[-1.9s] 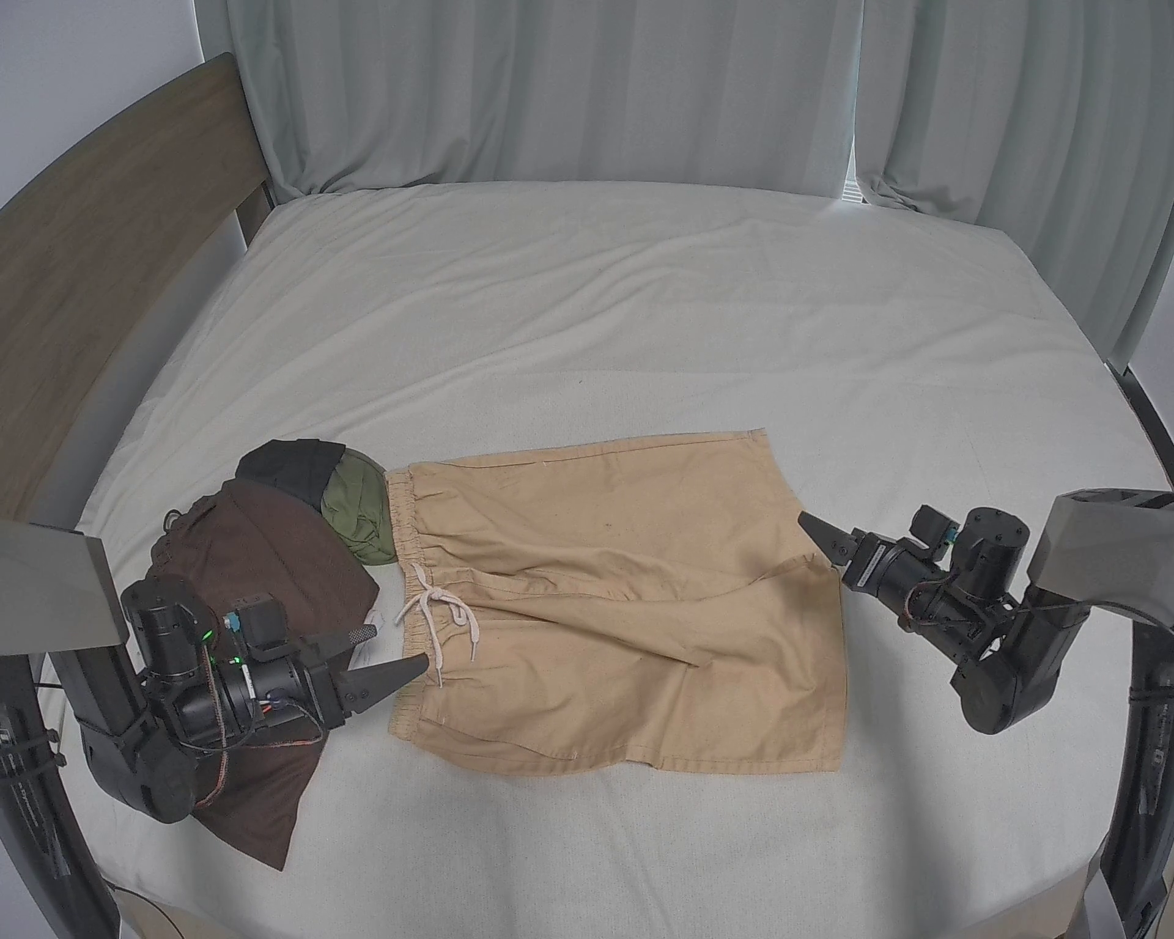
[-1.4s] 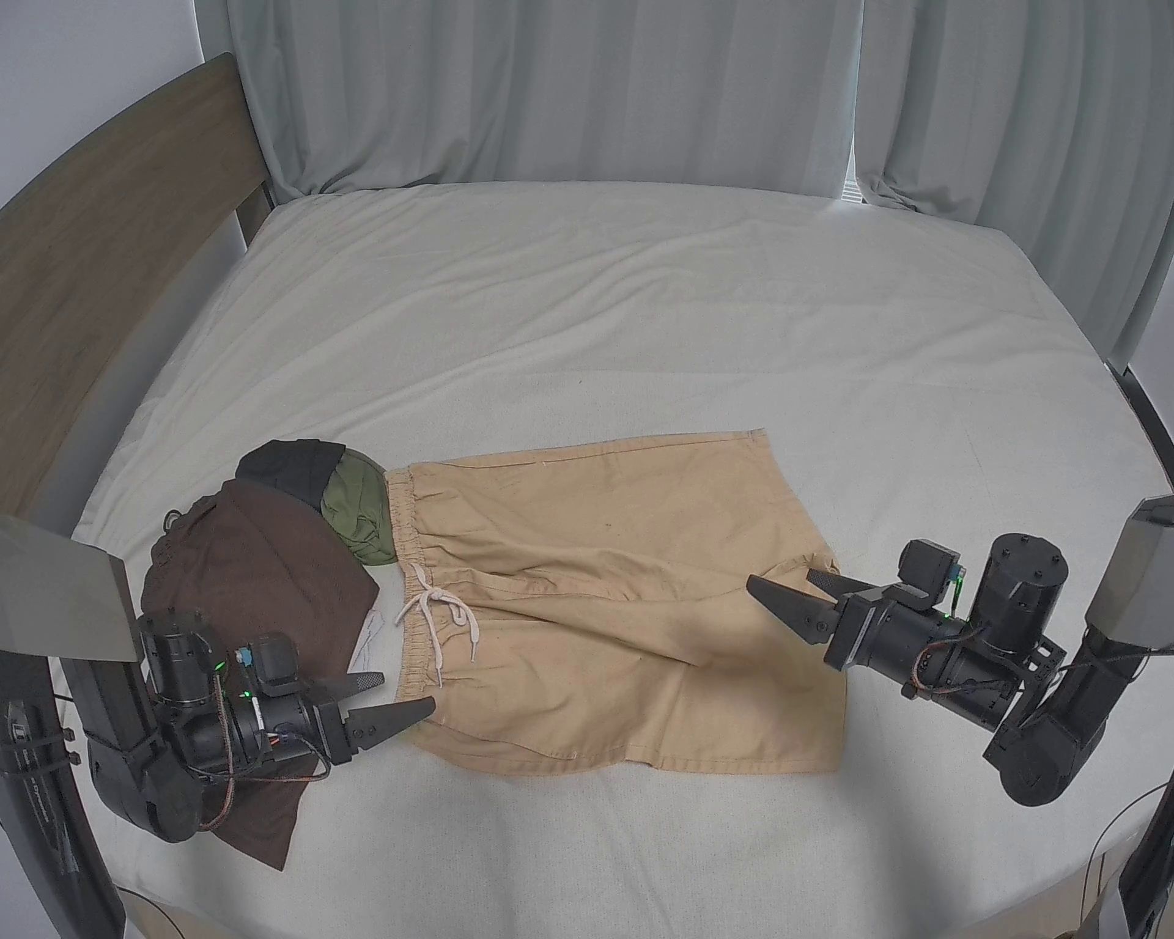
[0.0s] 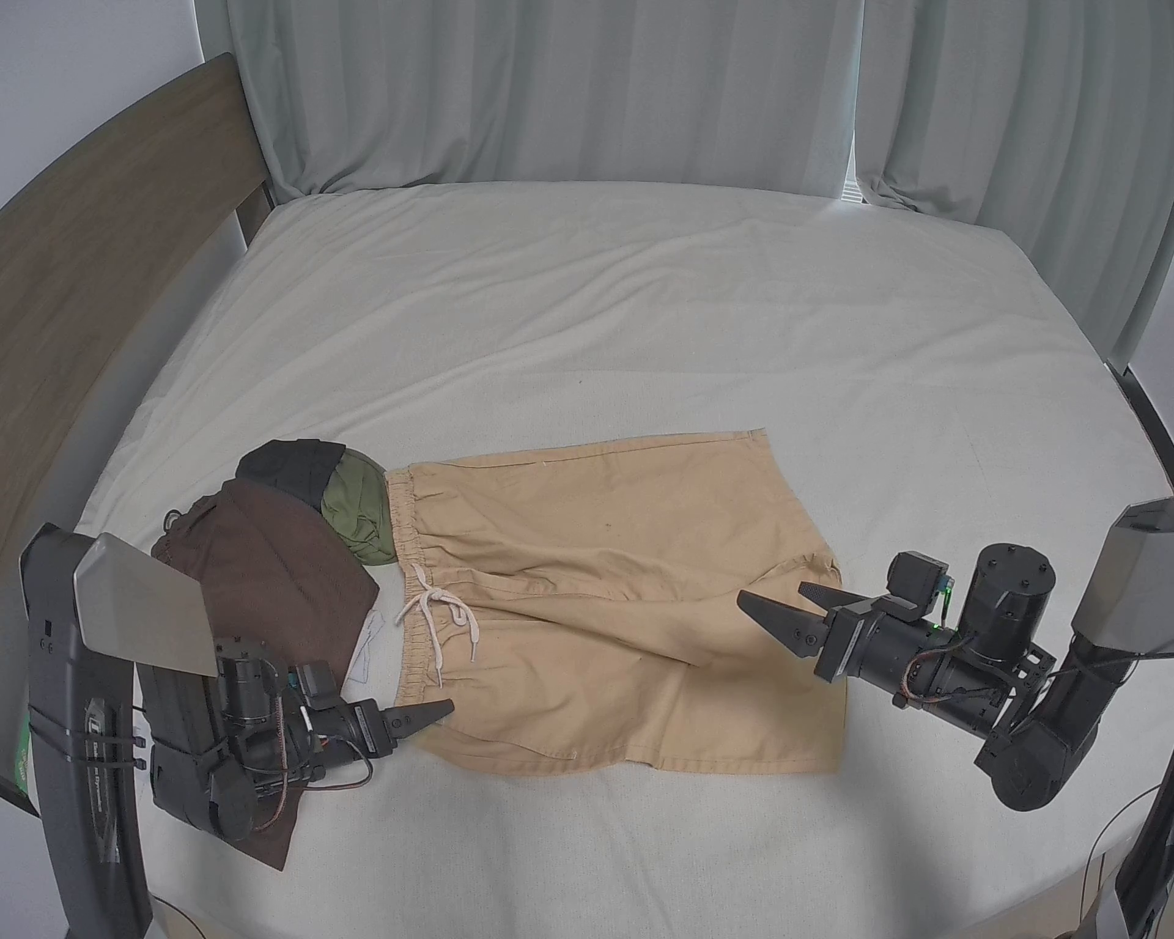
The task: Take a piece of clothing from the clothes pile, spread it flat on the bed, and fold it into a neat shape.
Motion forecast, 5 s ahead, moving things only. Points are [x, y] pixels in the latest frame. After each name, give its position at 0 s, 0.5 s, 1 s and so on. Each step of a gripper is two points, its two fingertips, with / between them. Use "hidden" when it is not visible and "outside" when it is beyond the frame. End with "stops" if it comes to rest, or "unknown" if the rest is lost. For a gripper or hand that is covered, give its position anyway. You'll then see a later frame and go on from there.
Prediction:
tan drawstring shorts: [618, 607] [618, 607] [618, 607] [618, 607] [619, 609] [619, 614] [609, 636] [605, 649] [607, 643] [609, 638] [608, 633]
robot's left gripper: [399, 713]/[448, 705] [422, 711]/[427, 711] [422, 712]/[426, 711] [422, 714]/[426, 714] [421, 714]/[426, 713] [417, 717]/[421, 717] [380, 767]/[384, 768] [374, 779]/[378, 780] [373, 761]/[376, 763] [372, 718]/[375, 719] [374, 714]/[377, 715]
robot's right gripper: [745, 591]/[804, 583] [754, 605]/[814, 596] [798, 725]/[859, 715] [796, 752]/[854, 744] [811, 751]/[824, 749] [834, 758]/[836, 757] [852, 767]/[854, 766] [859, 788]/[862, 787] [880, 745]/[882, 744] [880, 731]/[883, 730] [874, 719]/[877, 718]

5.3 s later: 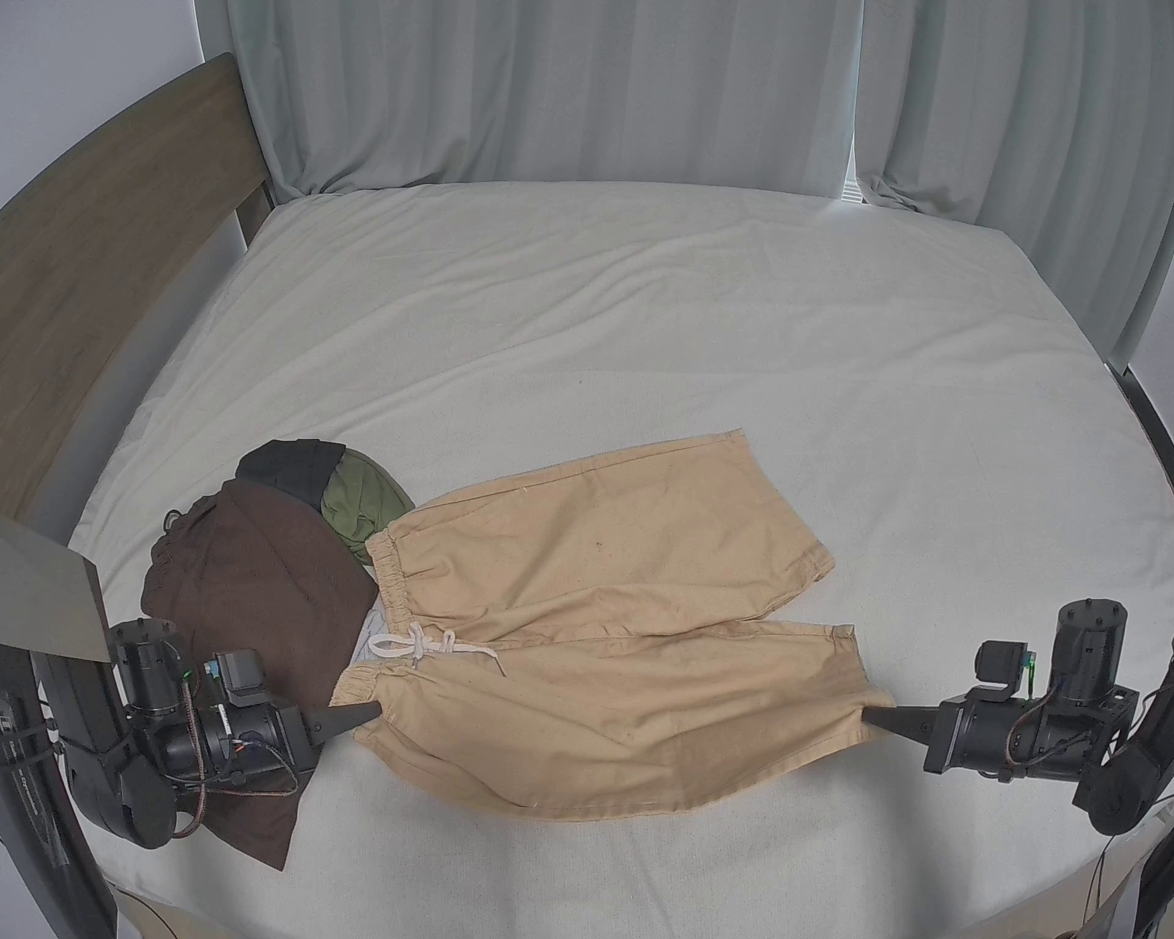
tan drawstring shorts: [607, 631] [604, 613] [602, 591] [605, 578] [609, 565] [613, 559] [611, 554] stops
robot's left gripper: [372, 705]/[376, 706] [368, 681]/[371, 681] [366, 664]/[368, 663] [358, 635]/[362, 634] [367, 617]/[370, 616] [366, 605]/[369, 603] [364, 584]/[367, 582] [364, 560]/[368, 558] [371, 550]/[374, 548] stops
robot's right gripper: [867, 708]/[870, 708] [870, 660]/[873, 659] [867, 611]/[869, 611] [862, 567]/[864, 567] [864, 511]/[866, 511] [853, 469]/[856, 470] [829, 433]/[831, 434] [805, 410]/[807, 411] [791, 417]/[793, 418] [776, 421]/[778, 422] [763, 422]/[765, 423]

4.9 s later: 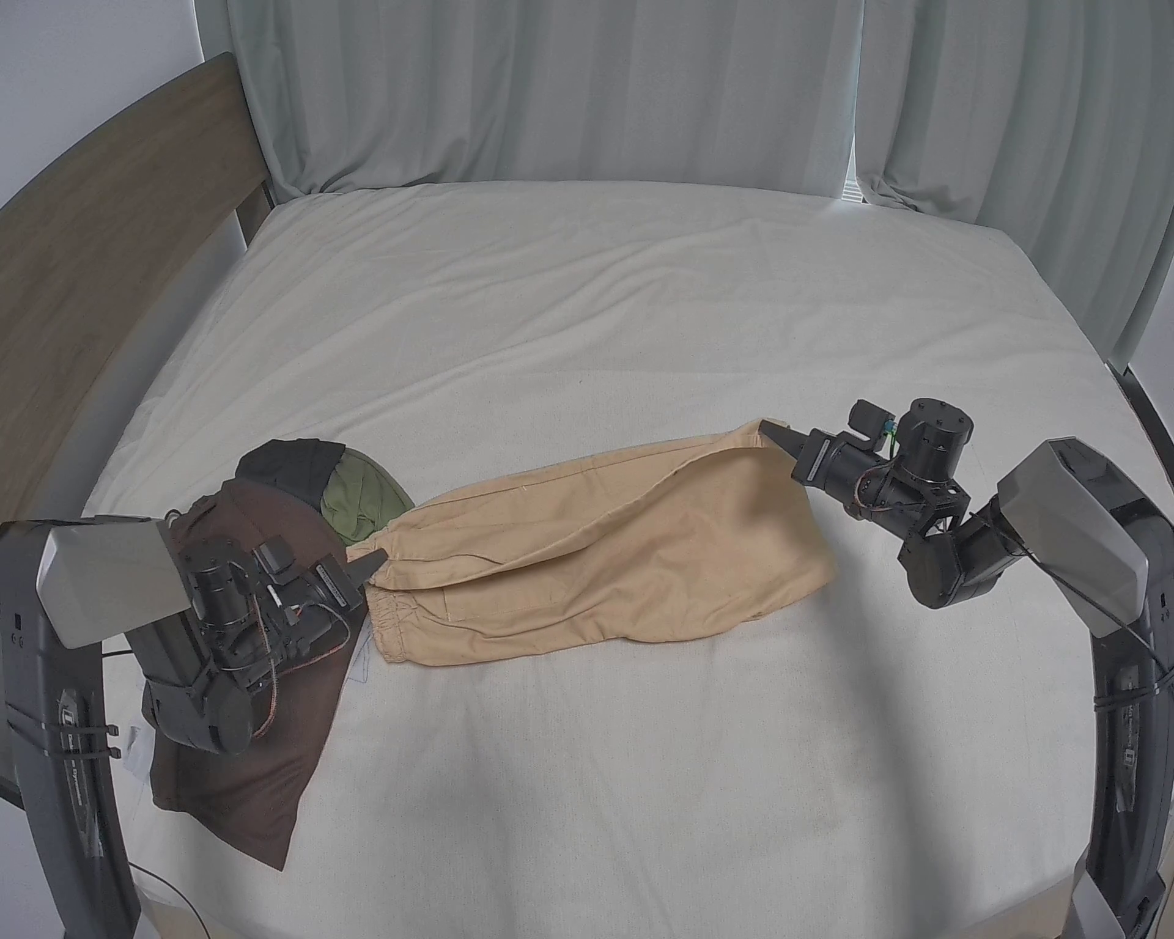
robot's left gripper: [377, 555]/[380, 552] [357, 555]/[386, 522] [334, 545]/[364, 502] [327, 546]/[364, 521] [316, 530]/[373, 545] [319, 541]/[376, 556] [324, 546]/[381, 561] [325, 547]/[382, 563] [327, 551]/[384, 567] [333, 555]/[390, 571] [339, 565]/[395, 581]
robot's right gripper: [766, 422]/[768, 423] [742, 406]/[780, 415] [743, 418]/[788, 430] [765, 495]/[816, 505] [783, 564]/[834, 572] [753, 609]/[805, 613] [726, 609]/[776, 624] [703, 591]/[749, 611] [677, 588]/[721, 610] [686, 603]/[710, 615] [701, 612]/[703, 613]

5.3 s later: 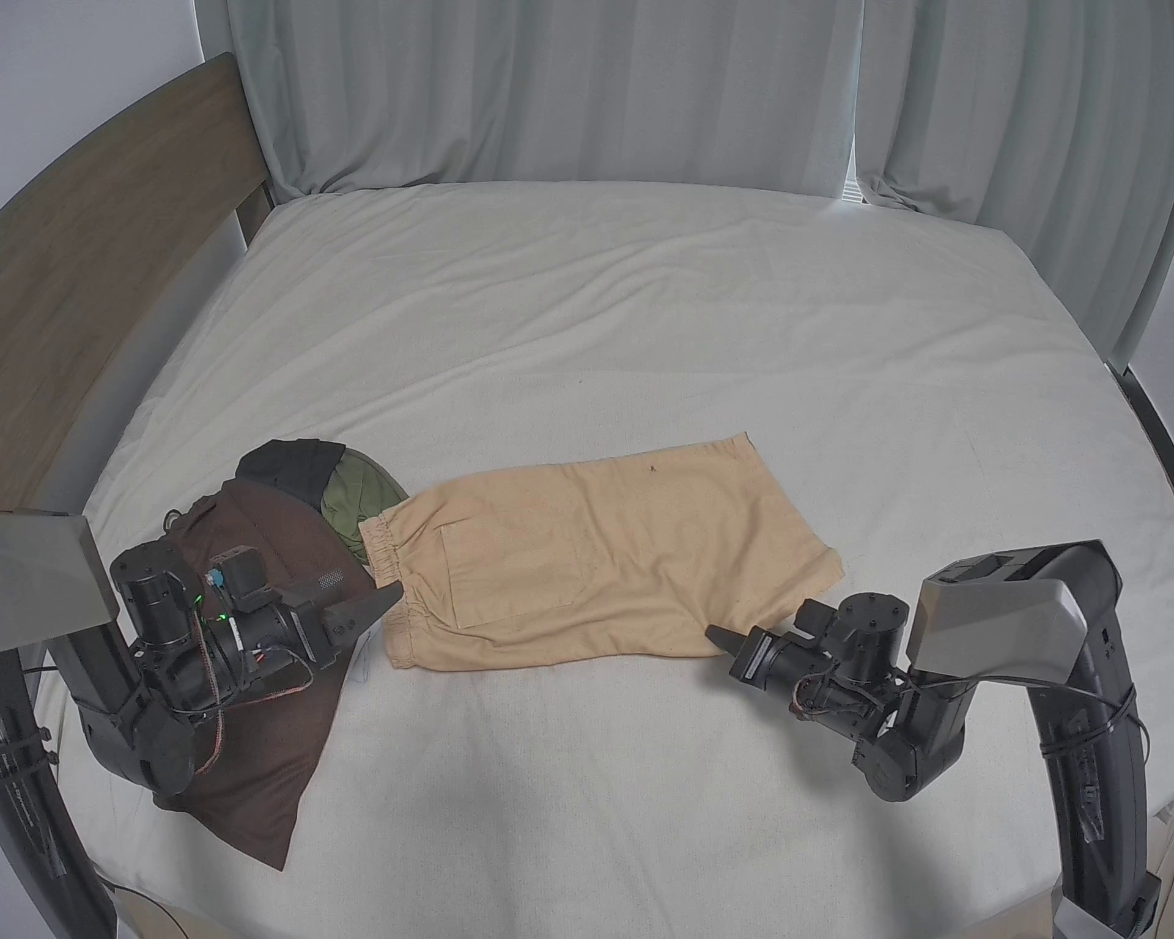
tan drawstring shorts: [600, 558] [636, 606] [672, 659] [680, 674] stops
robot's left gripper: [341, 571]/[397, 587] [344, 581]/[400, 595] [357, 591]/[410, 608] [372, 602]/[422, 622] [380, 620]/[427, 642] [411, 673]/[453, 687] [437, 731]/[485, 735] [467, 749]/[512, 728] [489, 706]/[534, 670] [504, 684]/[512, 678] [492, 682]/[501, 678]
robot's right gripper: [713, 625]/[715, 626] [754, 674]/[757, 675] [801, 750]/[804, 750] [774, 787]/[824, 785] [714, 835]/[773, 809] [776, 727]/[818, 703] [788, 727]/[829, 699] [781, 739]/[825, 707] [772, 751]/[819, 718] [767, 758]/[815, 726] [764, 764]/[812, 734]

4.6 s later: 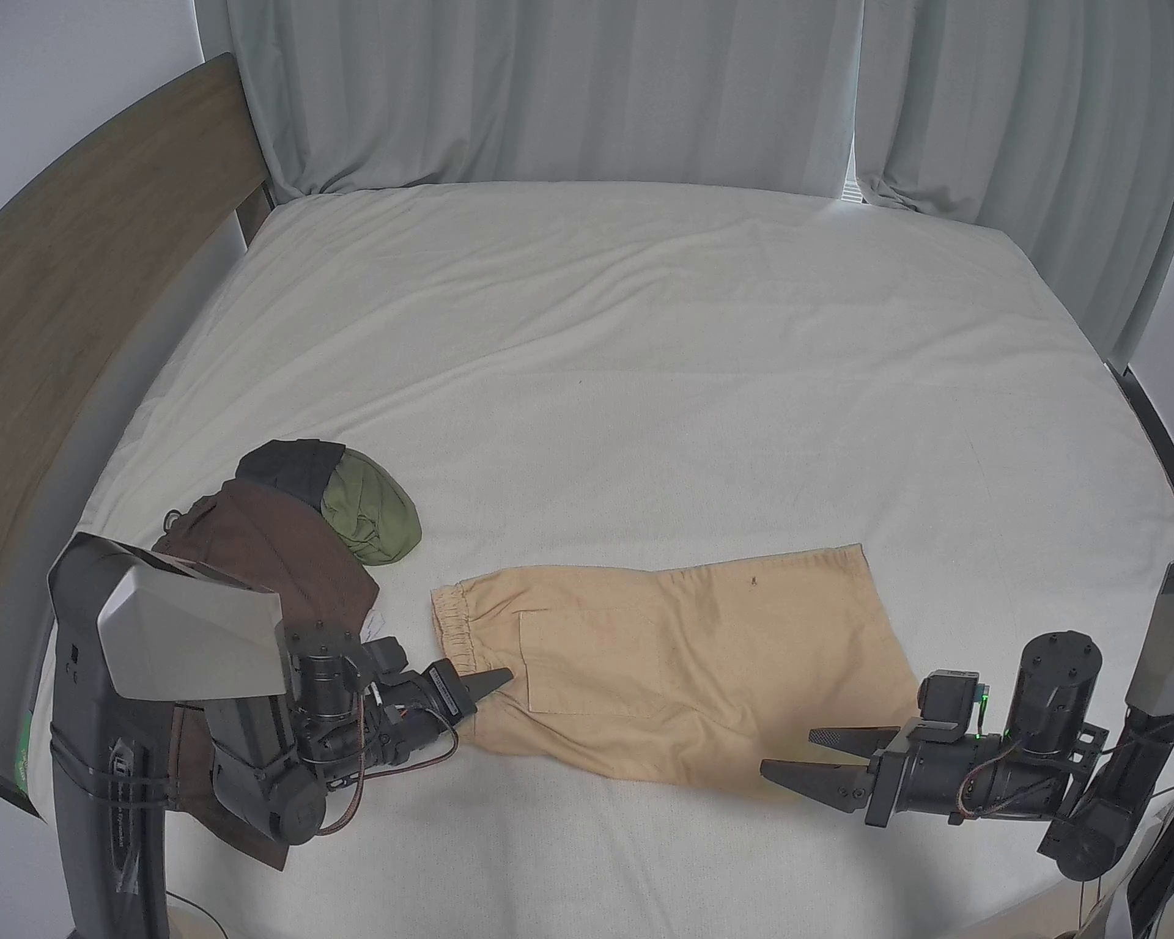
tan drawstring shorts: [682, 671] [678, 671] [670, 674] [640, 687] [602, 692] [563, 697] [532, 699] [532, 701] [541, 704] [564, 705] [588, 706]
robot's left gripper: [500, 679]/[508, 673] [492, 683]/[501, 679] [485, 687]/[494, 684] [446, 697]/[456, 695] [396, 696]/[406, 695] [361, 681]/[369, 681] [323, 673]/[331, 672] [329, 670]/[337, 670] [369, 674]/[377, 674] [412, 681]/[420, 683] [471, 680]/[480, 684]
robot's right gripper: [766, 760]/[815, 729] [763, 765]/[812, 734] [765, 764]/[813, 734] [764, 764]/[812, 733] [764, 764]/[813, 734] [762, 761]/[811, 732] [760, 754]/[809, 726] [760, 753]/[809, 724] [761, 751]/[810, 722] [761, 743]/[810, 714] [777, 718]/[825, 694]

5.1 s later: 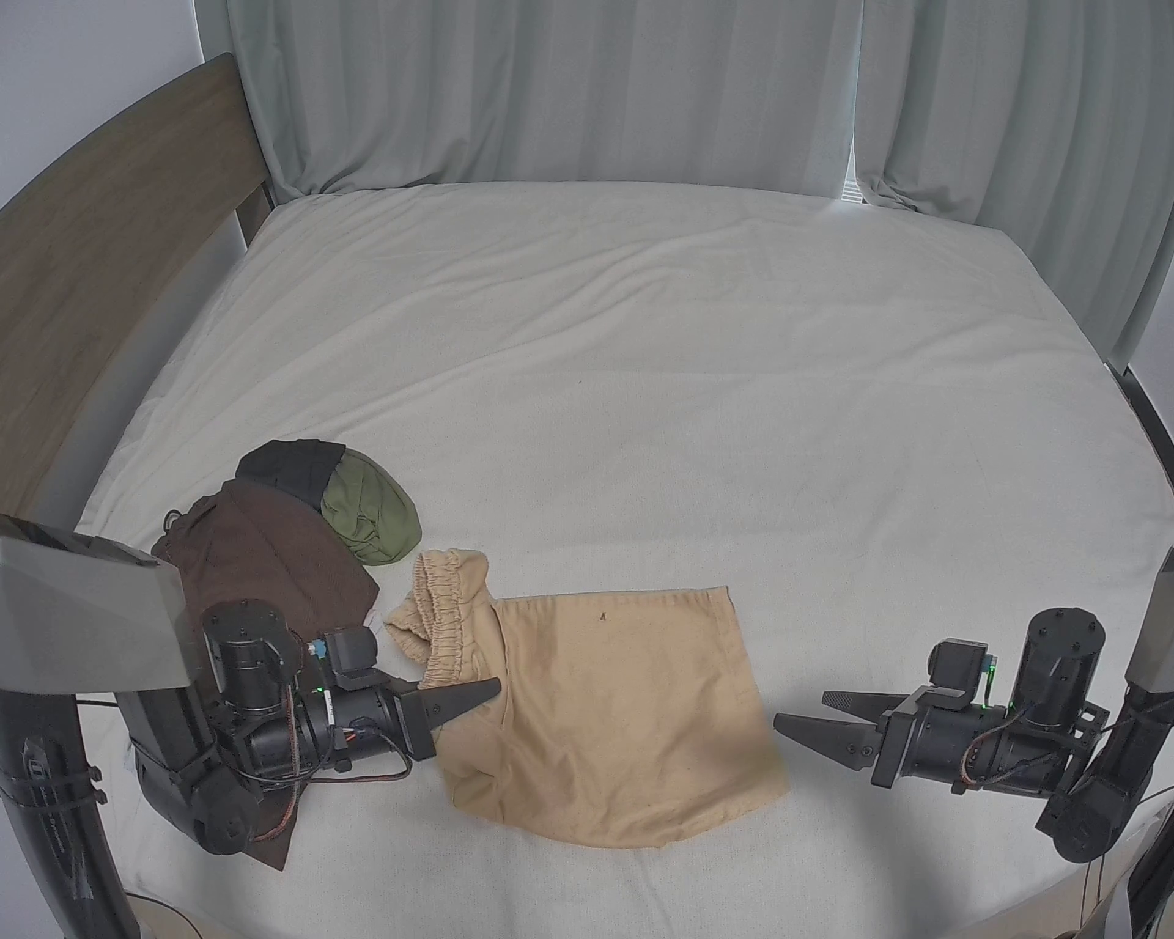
tan drawstring shorts: [593, 706] [618, 704] [635, 708] [643, 713] [650, 717] stops
robot's left gripper: [485, 680]/[494, 683] [551, 678]/[562, 680] [617, 689]/[627, 691] [671, 698]/[682, 700] [665, 710]/[685, 712] [619, 697]/[686, 709] [533, 665]/[600, 692] [399, 589]/[460, 650] [337, 584]/[400, 640] [314, 551]/[375, 618] [316, 558]/[374, 623]
robot's right gripper: [779, 715]/[827, 692] [784, 703]/[832, 682] [801, 672]/[848, 658] [808, 660]/[854, 647] [810, 658]/[856, 645] [809, 661]/[855, 648] [801, 680]/[849, 663] [790, 705]/[839, 685] [783, 728]/[834, 705] [787, 754]/[842, 727] [780, 774]/[837, 753]

